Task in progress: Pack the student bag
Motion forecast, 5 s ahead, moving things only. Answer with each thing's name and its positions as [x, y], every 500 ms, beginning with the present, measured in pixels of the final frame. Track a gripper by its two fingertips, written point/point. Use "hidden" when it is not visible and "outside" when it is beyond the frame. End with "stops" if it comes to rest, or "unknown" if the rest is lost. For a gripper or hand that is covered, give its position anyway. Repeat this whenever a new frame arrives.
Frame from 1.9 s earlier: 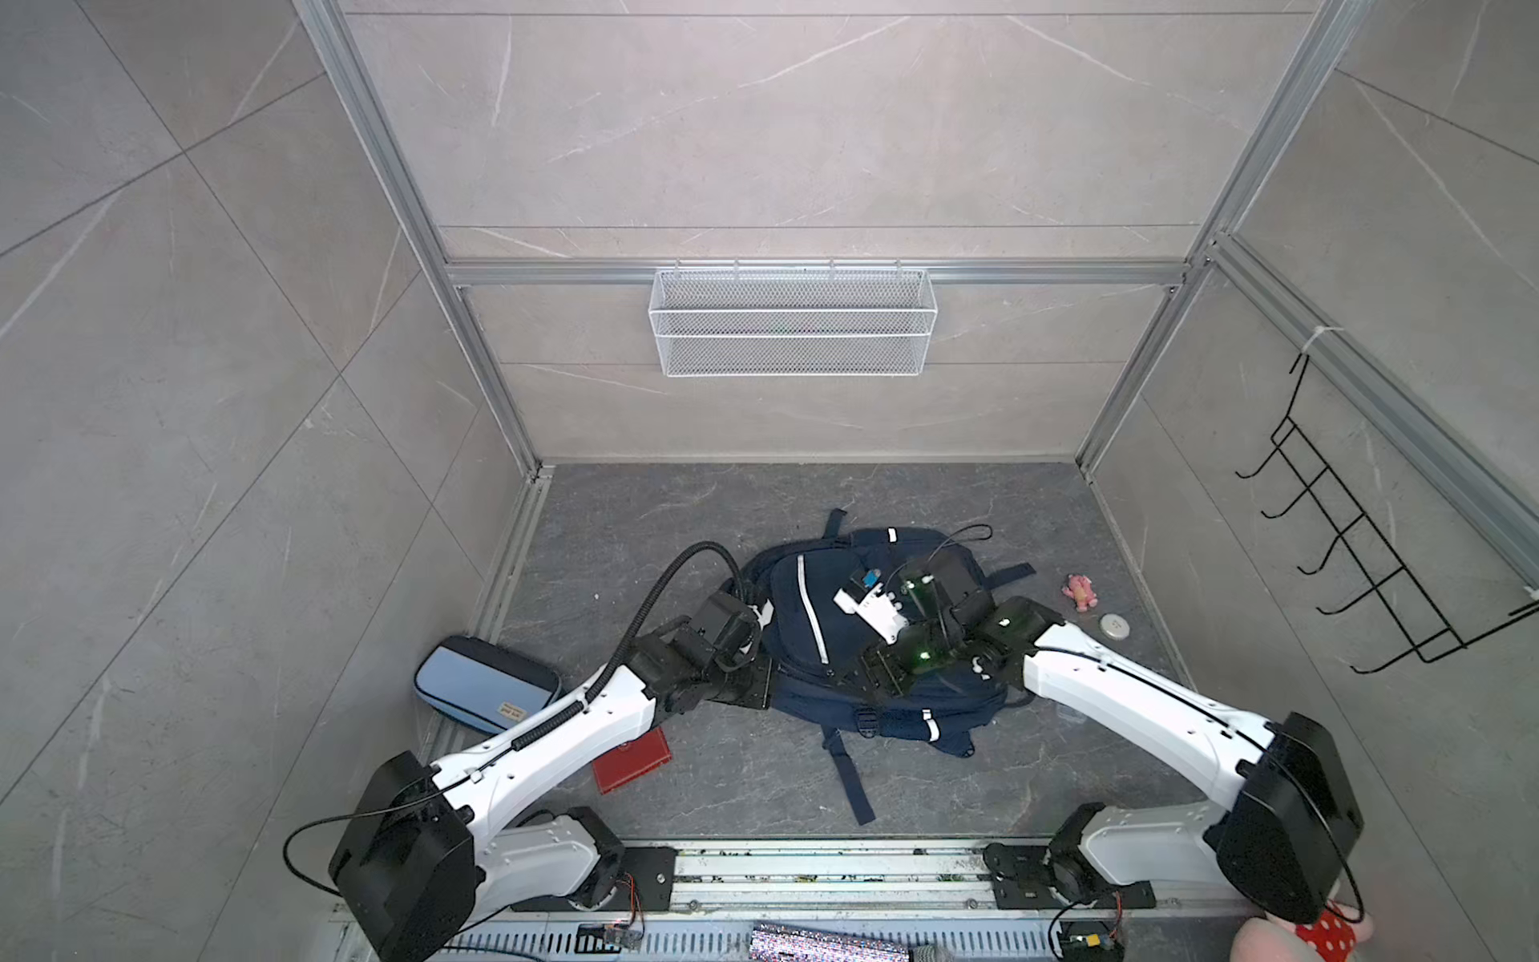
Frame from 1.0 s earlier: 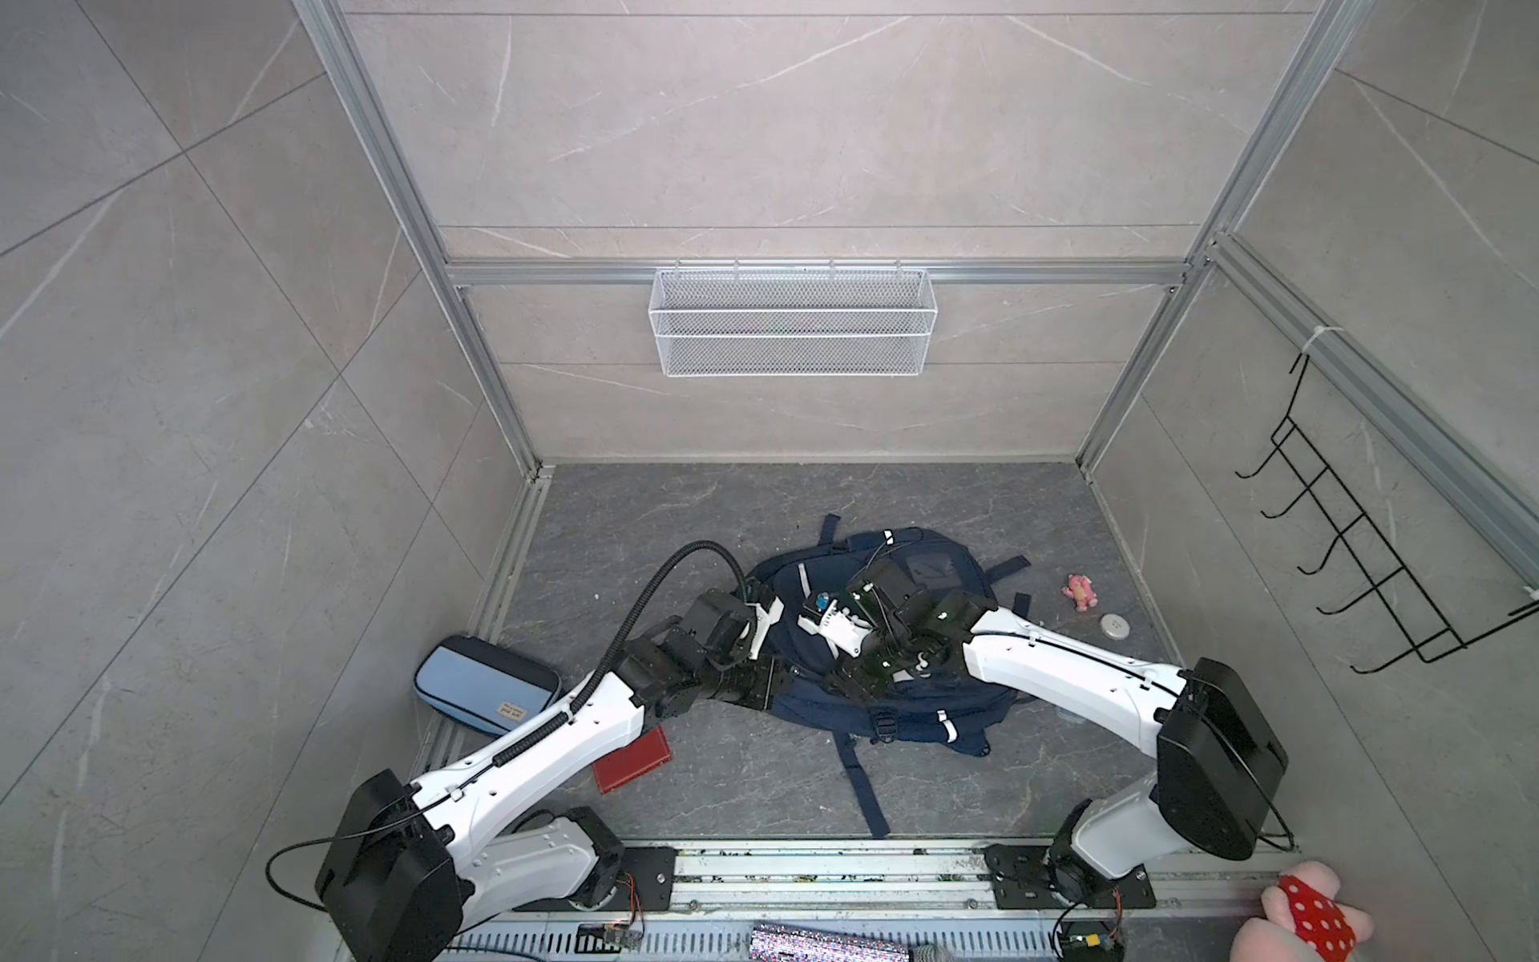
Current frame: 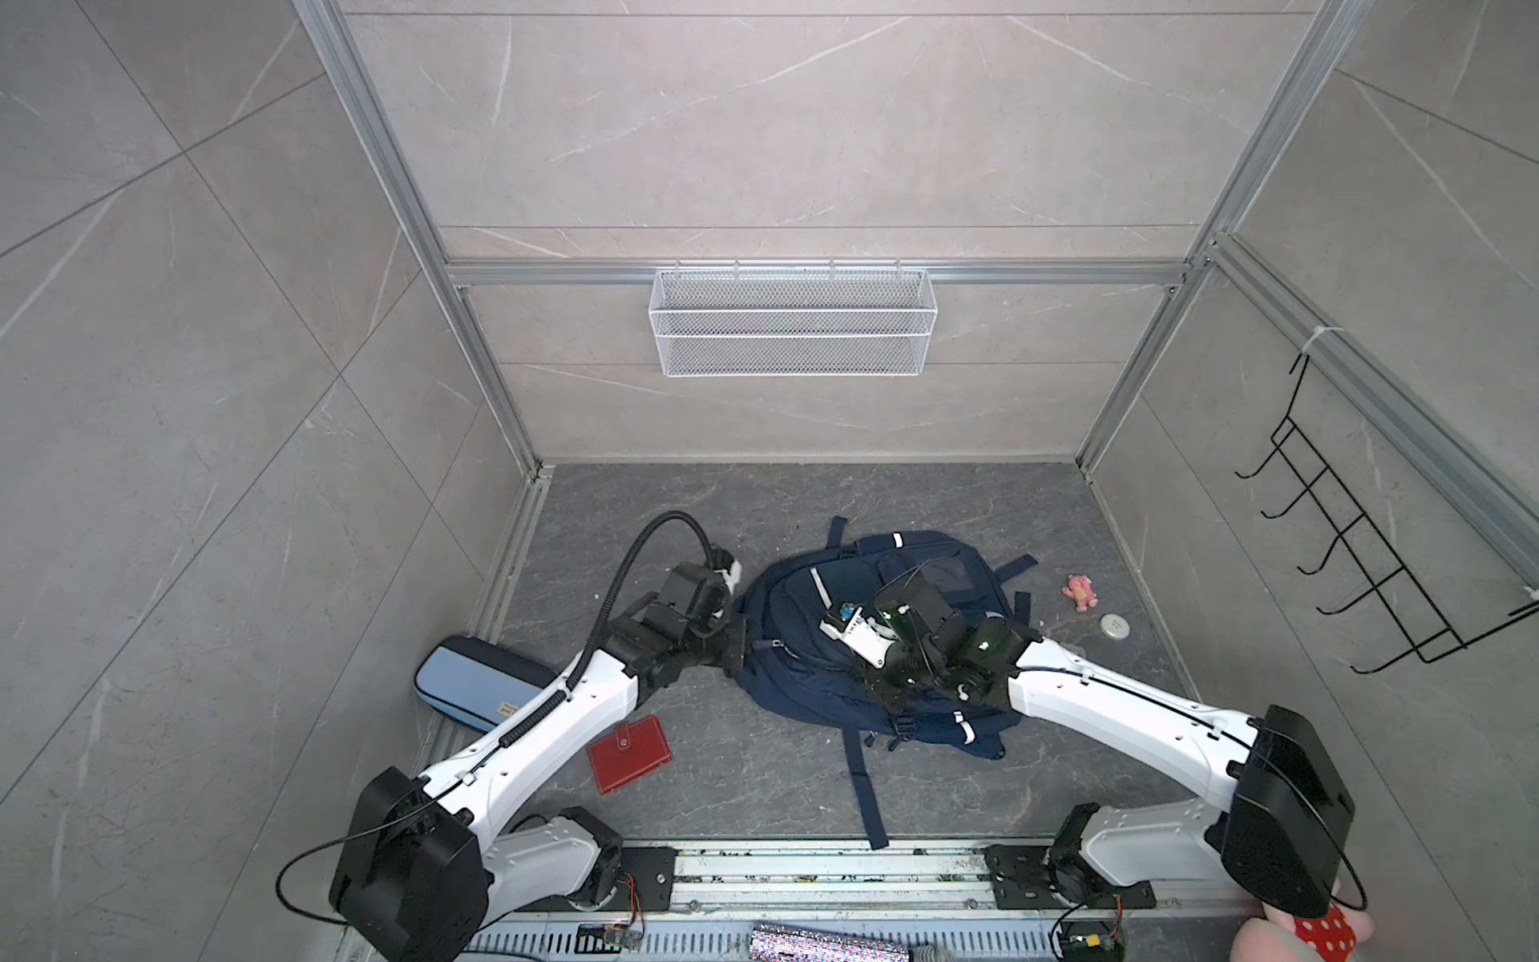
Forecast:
robot's left gripper: [742, 634]/[743, 635] [716, 627]/[716, 627] [699, 653]/[743, 649] [706, 623]/[756, 611] [727, 644]/[761, 633] [744, 665]/[758, 660] [744, 675]/[753, 672] [735, 687]/[744, 684] [732, 672]/[745, 669] [765, 632]/[796, 643] [795, 655]/[823, 672]
robot's right gripper: [852, 673]/[856, 666] [874, 682]/[878, 675] [863, 706]/[894, 659] [850, 696]/[886, 646] [838, 710]/[867, 661] [837, 697]/[872, 647] [841, 707]/[866, 669] [855, 683]/[857, 681] [863, 644]/[867, 640] stops

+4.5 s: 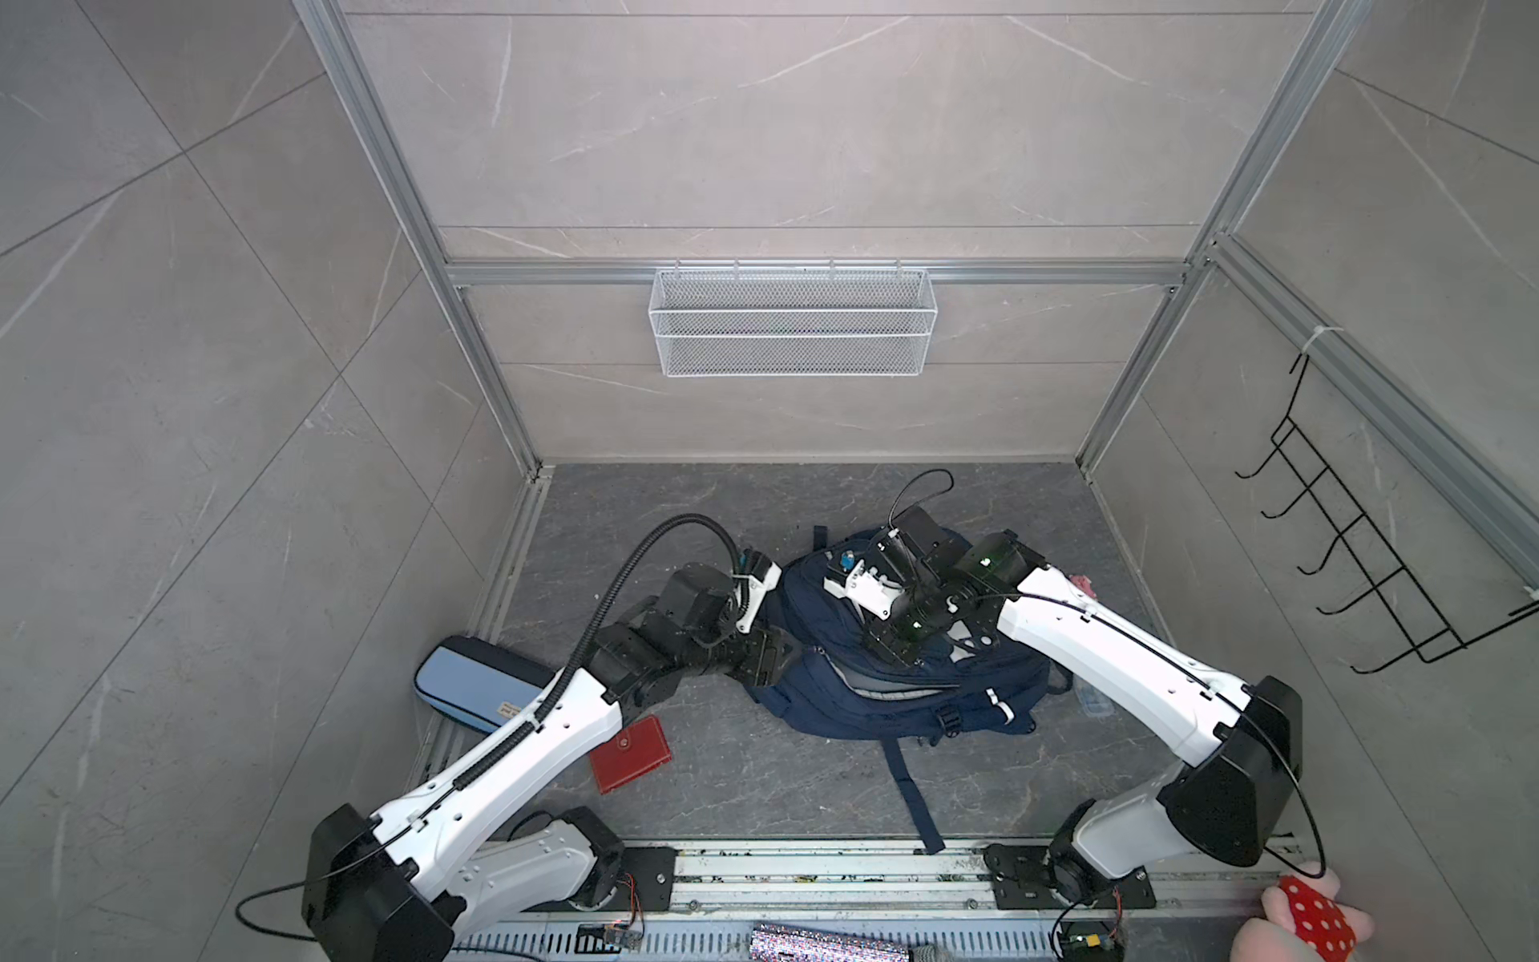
navy blue backpack: [895, 642] [892, 645] [889, 648] [887, 649] [884, 651] [870, 656] [867, 654] [864, 653] [862, 645] [859, 634] [857, 623]
robot's left gripper: [769, 637]/[800, 649] [795, 655]/[824, 673] [820, 676]/[834, 686] [825, 684]/[827, 686] [817, 690]/[819, 691] [788, 690]/[790, 691] [785, 693]/[786, 694] [789, 684]/[791, 685] [792, 686]/[794, 686] [802, 678]/[805, 679] [801, 665]/[803, 665]
robot's right gripper: [865, 646]/[868, 642] [862, 651]/[864, 646] [865, 655]/[868, 651] [867, 655]/[869, 651] [867, 666]/[869, 661] [852, 685]/[853, 679] [850, 688]/[851, 681] [854, 658]/[859, 641] [866, 663]/[887, 623] [857, 738]/[876, 705] [823, 723]/[842, 699]

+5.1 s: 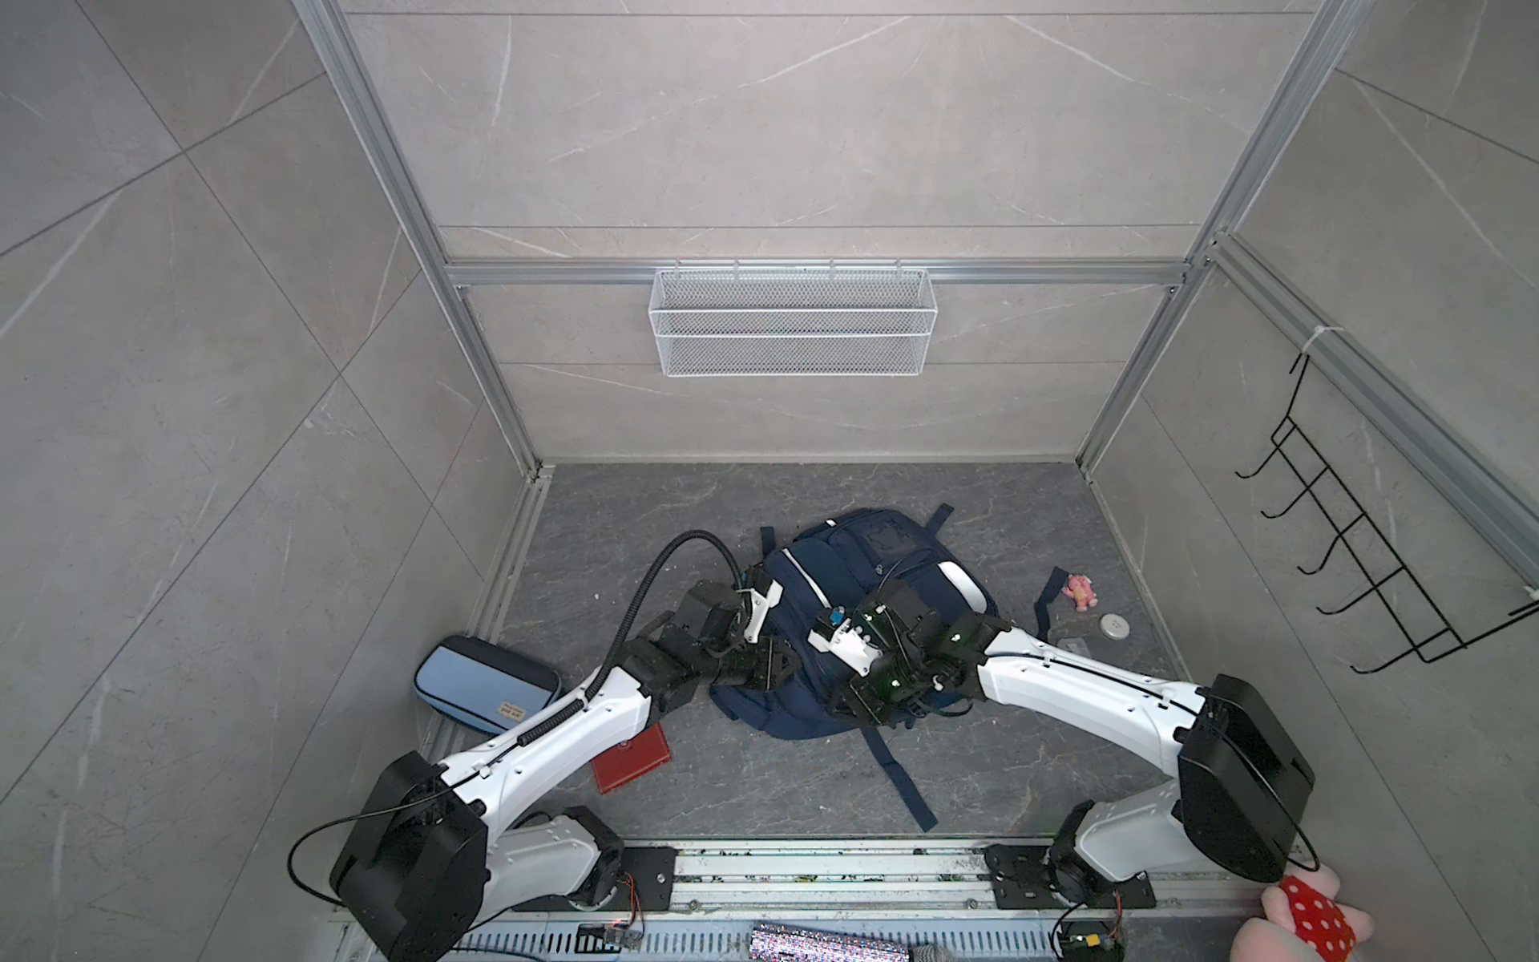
navy blue backpack: [856, 620] [851, 618] [847, 615] [860, 608] [847, 600] [832, 605] [820, 604] stops
robot's left gripper: [800, 664]/[802, 664] [784, 665]/[786, 665] [783, 664]/[785, 665] [831, 641]/[833, 641] [823, 644]/[826, 644] [824, 656]/[826, 657] [791, 646]/[793, 646] [748, 669]/[769, 667] [741, 692]/[764, 695] [750, 684]/[773, 693] [765, 687]/[767, 688]
robot's right gripper: [829, 712]/[840, 698] [881, 661]/[882, 660] [877, 669]/[888, 653] [834, 715]/[856, 685] [845, 686]/[867, 666] [834, 686]/[859, 659] [843, 661]/[845, 659] [869, 645]/[870, 644] [868, 657]/[876, 649] stops

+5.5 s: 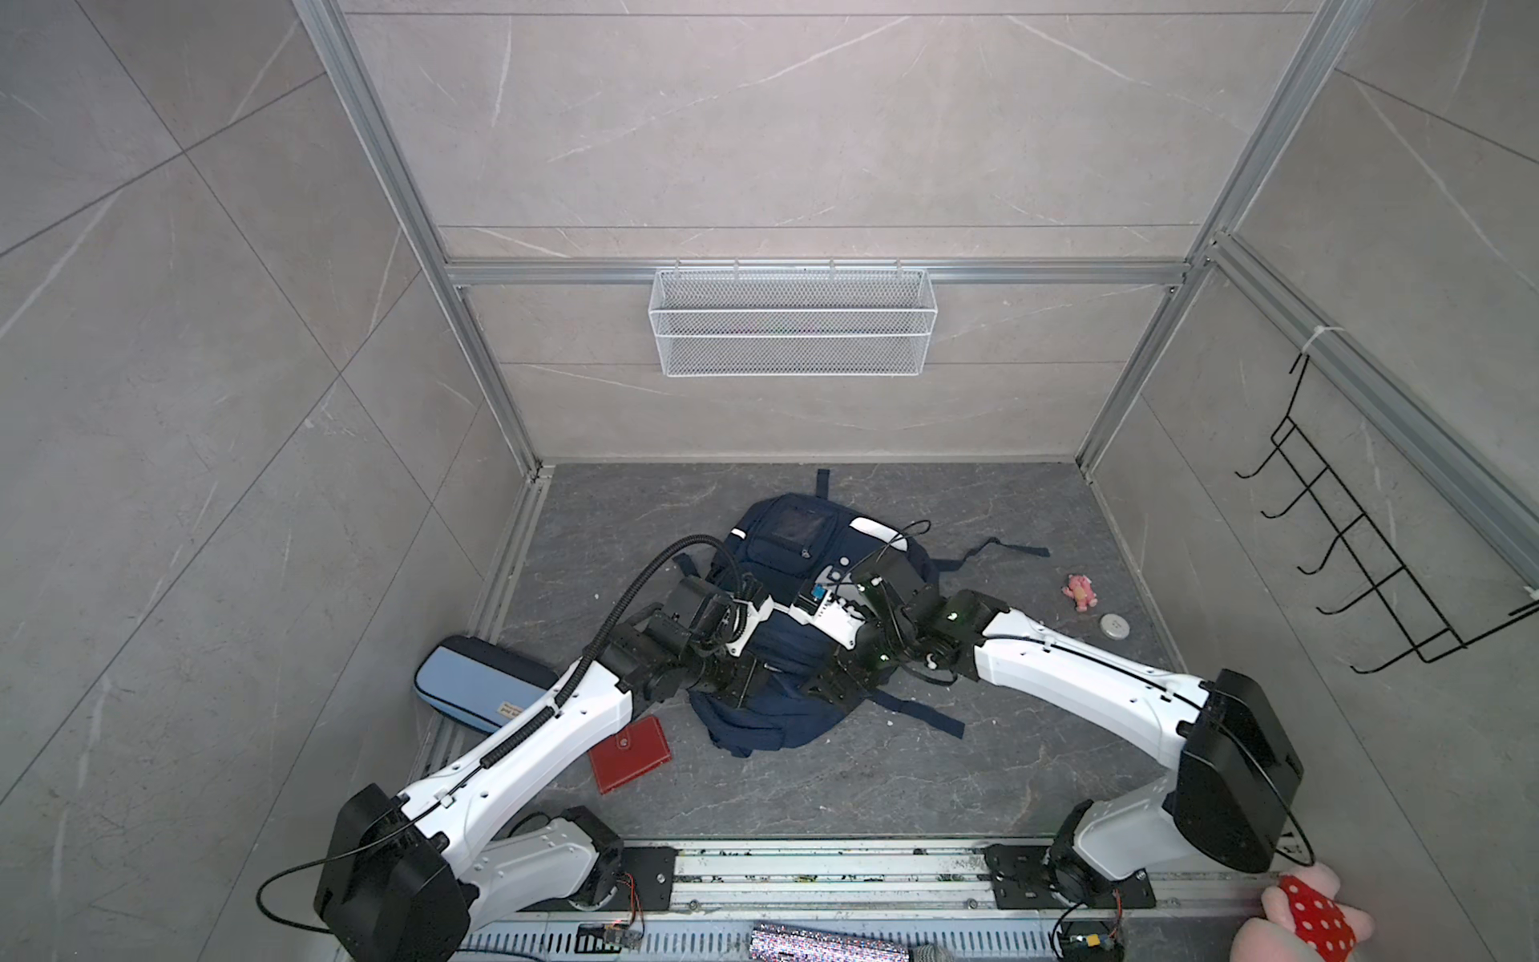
navy blue backpack: [806, 613] [806, 613] [822, 618] [828, 624] [834, 630] [829, 631] [830, 635] [834, 637] stops
robot's left gripper: [764, 678]/[766, 679] [763, 677]/[765, 678] [732, 656]/[734, 657] [717, 628]/[718, 628] [733, 618]/[734, 618] [731, 622]/[733, 622] [739, 635]/[740, 635] [748, 641]/[749, 641] [742, 617]/[743, 617] [740, 585]/[748, 586] [572, 645]/[631, 611]
robot's right gripper: [802, 692]/[827, 640] [799, 668]/[804, 658] [846, 648]/[848, 644] [861, 642]/[863, 638] [870, 642]/[871, 637] [853, 639]/[861, 611] [800, 661]/[810, 619] [782, 649]/[792, 623] [798, 638]/[800, 631] [806, 622]/[808, 616] [816, 586]/[819, 580]

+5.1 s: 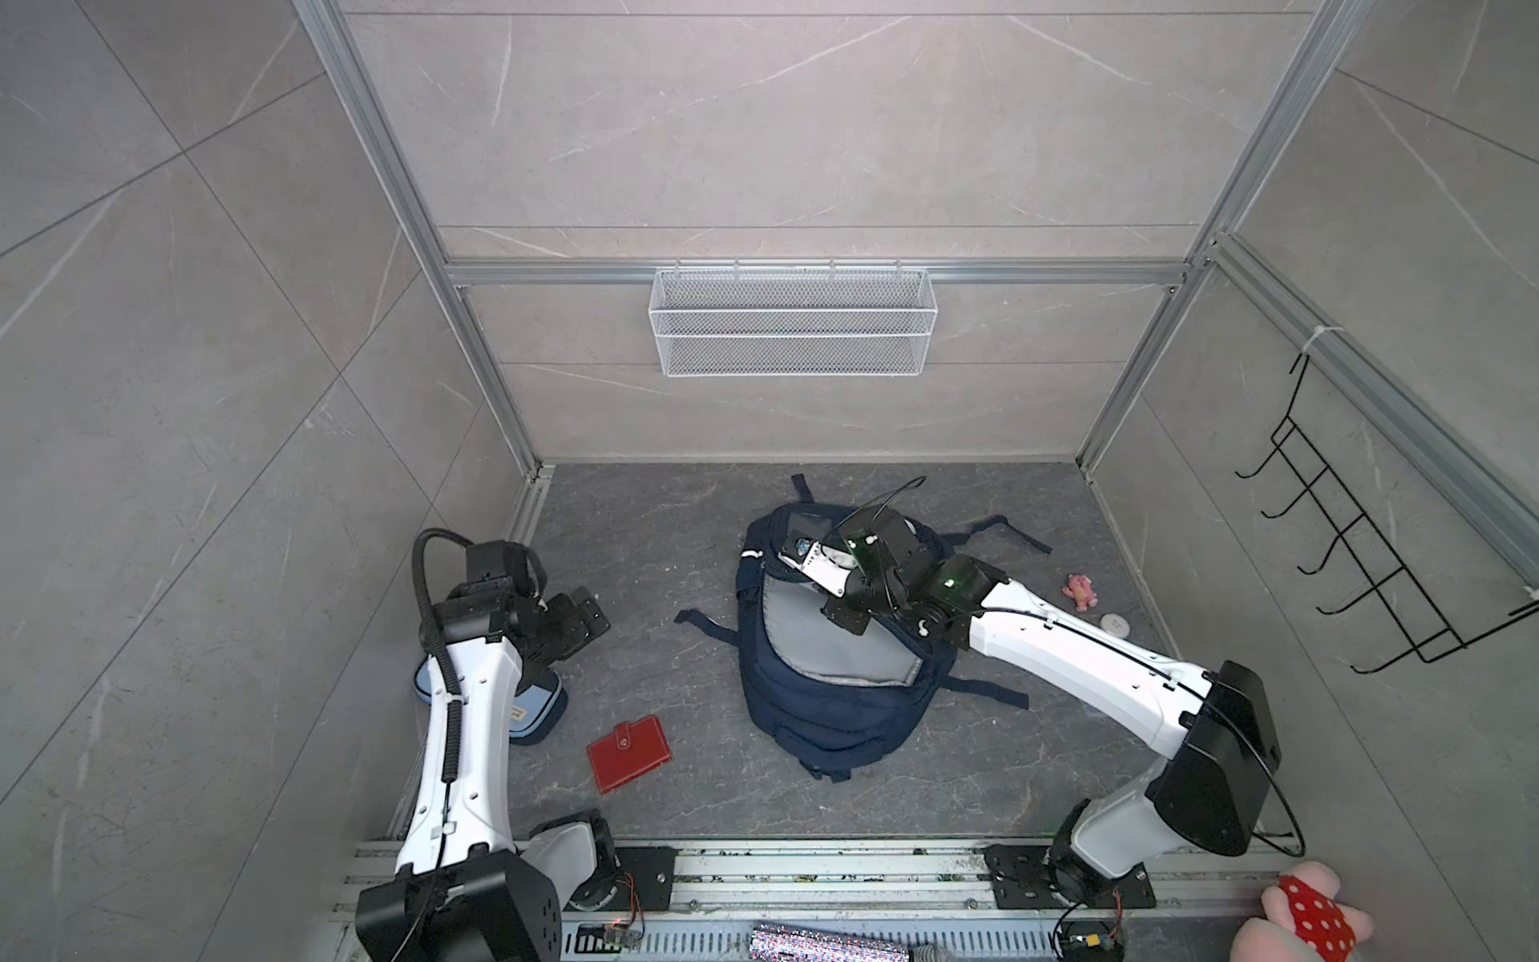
light blue pencil case: [486, 688] [486, 688] [493, 688] [510, 659] [619, 646] [728, 633] [818, 616] [832, 580] [851, 570] hidden hidden
robot's left gripper: [548, 665]/[604, 623] [505, 746]/[540, 681] [532, 743]/[547, 689] [539, 699]/[539, 697] [593, 629]/[594, 627] [695, 662]/[697, 660] [789, 673]/[791, 672] [821, 617]/[823, 615] [870, 598]/[871, 596] [920, 583]/[925, 576] [872, 612]/[893, 582]
robot's right gripper: [817, 586]/[820, 580] [813, 585]/[817, 579] [813, 584]/[817, 578] [820, 568]/[824, 563] [832, 530]/[836, 526] [835, 519]/[840, 515] [831, 520]/[836, 516] [822, 525]/[827, 522] stops

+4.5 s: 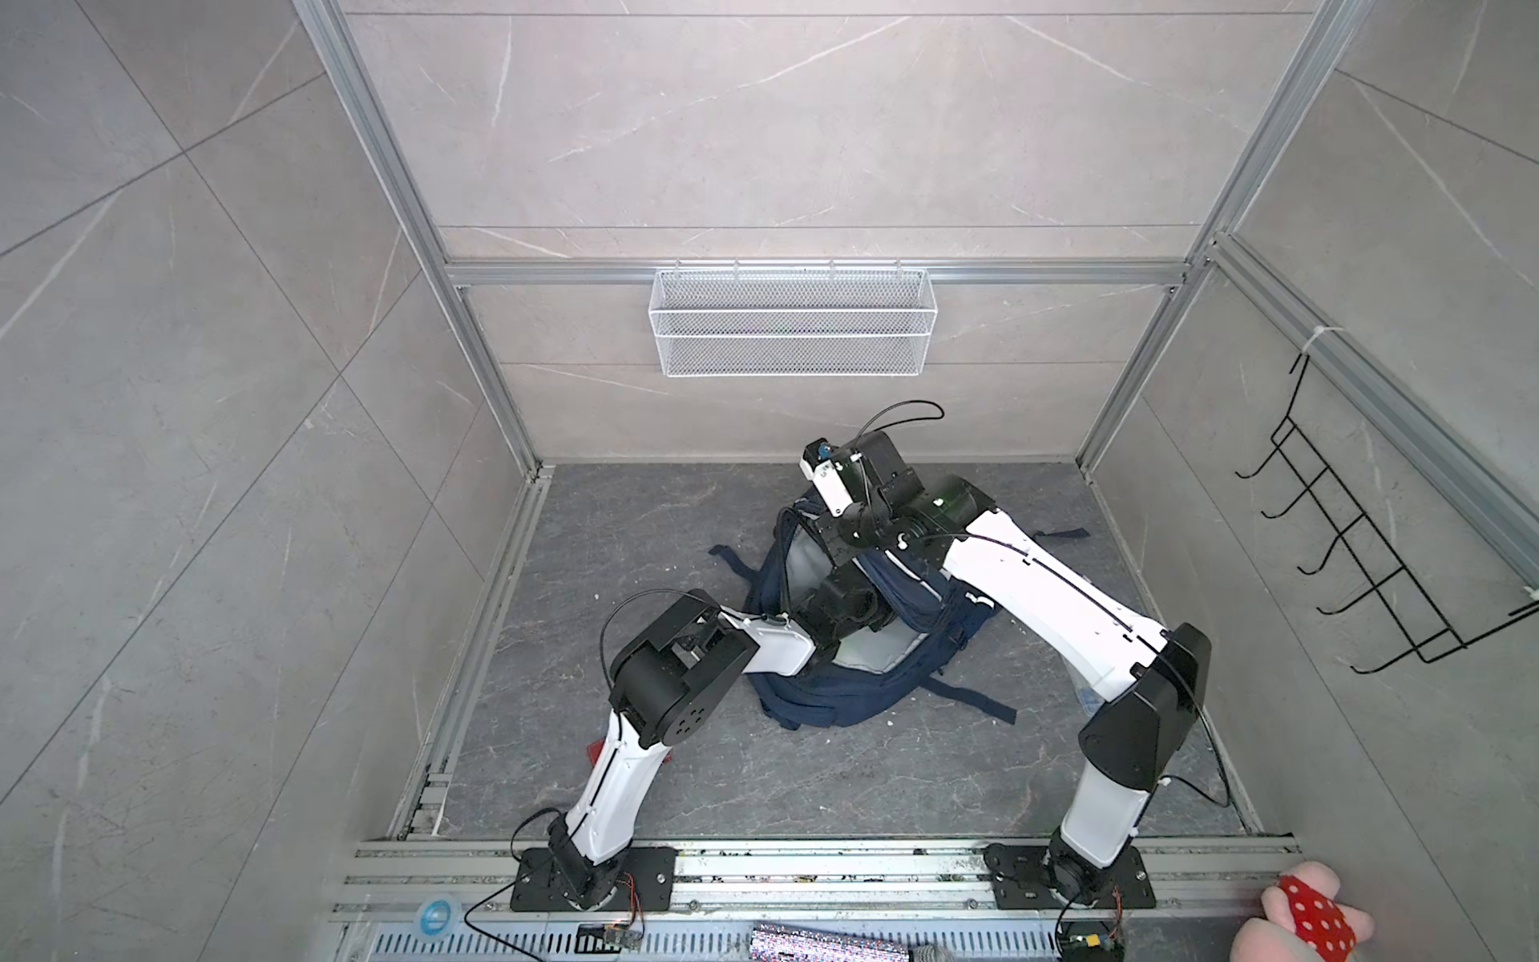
navy blue backpack: [866, 618] [862, 620] [859, 622] [861, 623] [865, 623] [871, 627] [863, 618] [858, 613] [858, 613] [855, 611] [820, 596]
robot's left gripper: [920, 583]/[925, 576] [872, 612]/[893, 582] [791, 650]/[822, 626] [695, 554]/[725, 518] [764, 493]/[802, 469] [785, 564]/[819, 545] [784, 646]/[821, 628] [762, 684]/[810, 665] [696, 668]/[744, 640] [728, 659]/[762, 644] [715, 696]/[759, 670]
robot's right gripper: [820, 529]/[826, 525] [818, 532]/[824, 529] [817, 543]/[822, 539] [805, 638]/[822, 621] [929, 579]/[965, 591] [934, 580]/[965, 600] [849, 523]/[877, 529] [833, 474]/[865, 473] [890, 605]/[927, 603] [908, 686]/[944, 693] [892, 608]/[925, 613]

